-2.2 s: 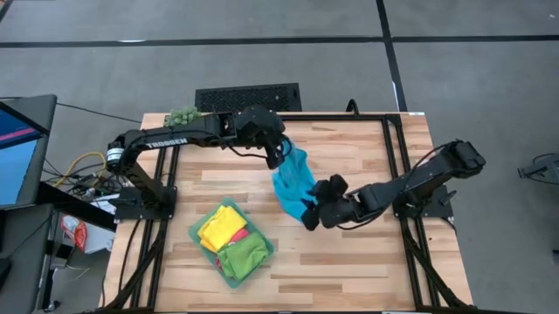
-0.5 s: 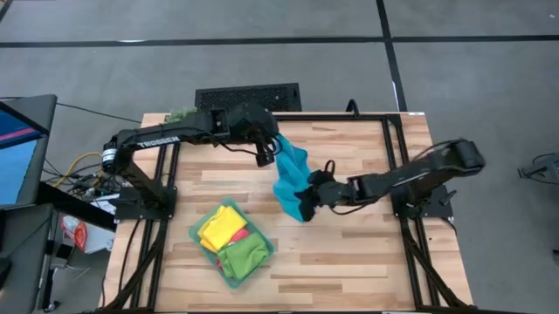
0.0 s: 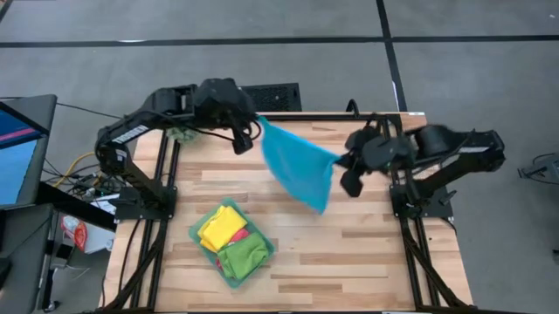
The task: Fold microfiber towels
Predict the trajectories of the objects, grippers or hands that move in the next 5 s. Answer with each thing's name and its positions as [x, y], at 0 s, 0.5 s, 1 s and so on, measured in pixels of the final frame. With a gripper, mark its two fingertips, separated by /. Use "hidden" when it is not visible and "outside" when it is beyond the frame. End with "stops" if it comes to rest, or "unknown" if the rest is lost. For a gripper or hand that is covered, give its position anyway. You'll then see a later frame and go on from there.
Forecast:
blue microfiber towel: [300, 164] [302, 163] [310, 118] [314, 105] [321, 140] [319, 149] [319, 149] [319, 149] [319, 149] [310, 150] [284, 161]
robot's left gripper: [259, 117]/[259, 118] [250, 127]/[250, 128] [251, 90]/[252, 90] [235, 79]/[236, 79] [271, 131]/[271, 131] [282, 152]/[283, 155] [292, 132]/[293, 144] [299, 140]/[298, 151] [300, 140]/[300, 144] [280, 135]/[280, 135] [248, 122]/[248, 122]
robot's right gripper: [332, 164]/[332, 164] [340, 147]/[340, 147] [338, 77]/[338, 77] [339, 72]/[339, 72] [332, 115]/[332, 114] [330, 125]/[330, 125] [330, 126]/[330, 126] [330, 127]/[330, 126] [330, 126]/[330, 126] [323, 134]/[323, 133] [317, 140]/[317, 140]

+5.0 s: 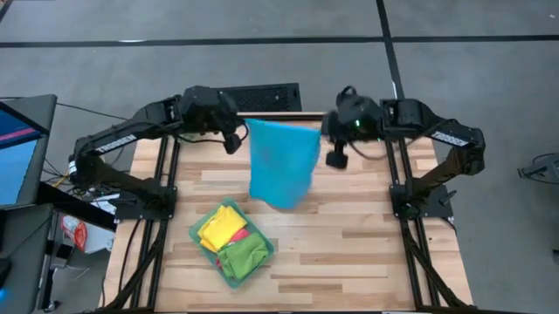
blue microfiber towel: [282, 161] [287, 117] [283, 86] [285, 110] [287, 143] [289, 159] [289, 156] [290, 154] stops
robot's left gripper: [247, 121]/[247, 121] [243, 67]/[243, 67] [248, 58]/[248, 58] [239, 116]/[239, 116] [248, 170]/[248, 170] [247, 185]/[247, 185] [251, 156]/[251, 156] [255, 139]/[255, 139] [256, 142]/[256, 142] [253, 137]/[253, 137] [259, 131]/[259, 131]
robot's right gripper: [317, 135]/[317, 135] [320, 56]/[320, 55] [313, 56]/[313, 56] [311, 112]/[311, 112] [313, 168]/[313, 168] [315, 185]/[315, 185] [320, 158]/[320, 157] [321, 149]/[321, 149] [321, 142]/[322, 142] [324, 139]/[325, 138] [326, 137]/[328, 135]

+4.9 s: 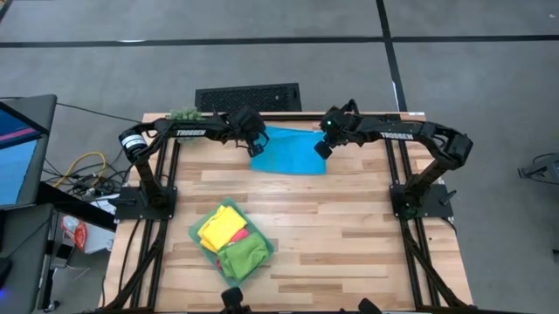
robot's right gripper: [326, 138]/[328, 136] [324, 131]/[326, 129] [318, 135]/[324, 132] [317, 134]/[323, 130] [317, 136]/[324, 132] [313, 135]/[319, 131] [313, 134]/[317, 131] [316, 135]/[317, 134] [320, 128]/[321, 127] [324, 130]/[325, 130] [324, 132]/[325, 131]

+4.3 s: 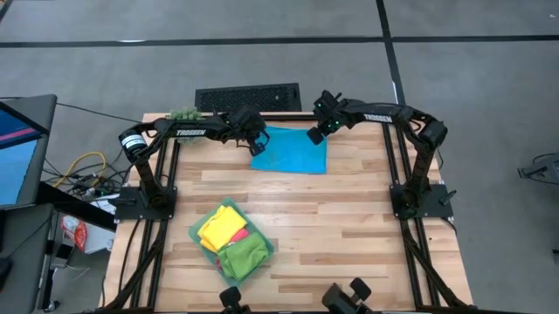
robot's left gripper: [259, 132]/[259, 132] [258, 137]/[258, 137] [261, 129]/[261, 129] [262, 130]/[262, 130] [258, 123]/[260, 126] [258, 130]/[262, 138] [265, 155]/[265, 163] [259, 160]/[259, 166] [252, 163]/[253, 169] stops
robot's right gripper: [321, 130]/[321, 129] [324, 131]/[324, 130] [325, 131]/[326, 130] [324, 131]/[326, 129] [325, 131]/[331, 127] [319, 132]/[325, 126] [314, 162]/[318, 155] [319, 172]/[322, 167] [319, 173]/[322, 168] [316, 172]/[317, 166] [317, 182]/[319, 174]

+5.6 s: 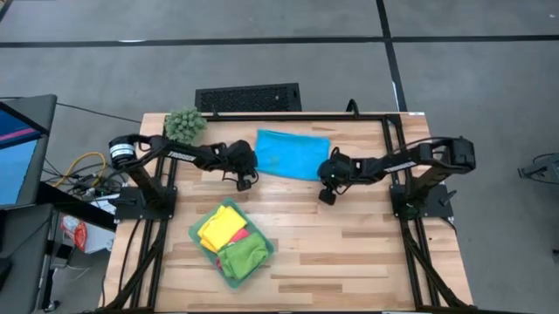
robot's left gripper: [253, 171]/[253, 171] [254, 169]/[254, 169] [254, 150]/[254, 150] [256, 148]/[256, 148] [257, 145]/[258, 147] [264, 141]/[267, 147] [269, 150]/[270, 150] [265, 150]/[266, 150] [267, 150]/[268, 150] [280, 144]/[281, 144] [277, 146]/[277, 146]
robot's right gripper: [322, 182]/[322, 181] [325, 183]/[325, 182] [329, 160]/[329, 159] [326, 157]/[327, 157] [325, 155]/[327, 152] [317, 157]/[322, 153] [317, 155]/[320, 152] [318, 153]/[321, 151] [314, 169]/[317, 166] [312, 170]/[315, 167] [308, 168]/[311, 165]

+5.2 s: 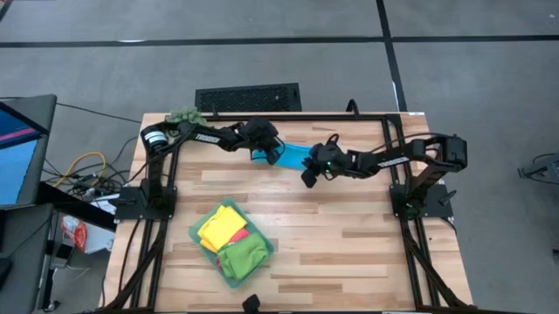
blue microfiber towel: [291, 156] [290, 158] [293, 160] [295, 171] [298, 185] [303, 201] [308, 206] stops
robot's left gripper: [279, 146]/[279, 146] [277, 153]/[277, 153] [272, 162]/[272, 162] [264, 167]/[264, 167] [266, 196]/[266, 196] [261, 205]/[261, 205] [284, 197]/[284, 197] [309, 201]/[309, 201] [306, 199]/[306, 199] stops
robot's right gripper: [303, 163]/[306, 160] [310, 172]/[313, 168] [319, 175]/[321, 172] [317, 177]/[320, 175] [318, 201]/[321, 199] [333, 223]/[335, 221] [353, 208]/[356, 207] [349, 206]/[359, 205] [343, 208]/[353, 207] [341, 207]/[350, 206] [342, 205]/[344, 204]

